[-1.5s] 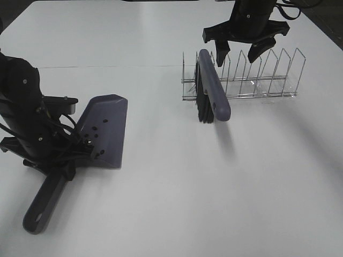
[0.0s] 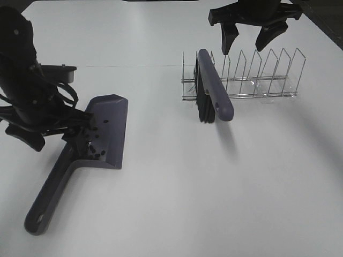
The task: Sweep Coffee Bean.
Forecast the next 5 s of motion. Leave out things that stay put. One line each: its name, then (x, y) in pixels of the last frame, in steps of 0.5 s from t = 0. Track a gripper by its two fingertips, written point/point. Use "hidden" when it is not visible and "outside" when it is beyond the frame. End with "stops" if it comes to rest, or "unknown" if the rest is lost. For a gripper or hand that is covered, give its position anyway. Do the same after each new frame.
right gripper: (225, 55)/(258, 51) (233, 39)/(269, 36) (250, 39)/(289, 39) (314, 88)/(342, 88) outside outside outside outside outside outside outside

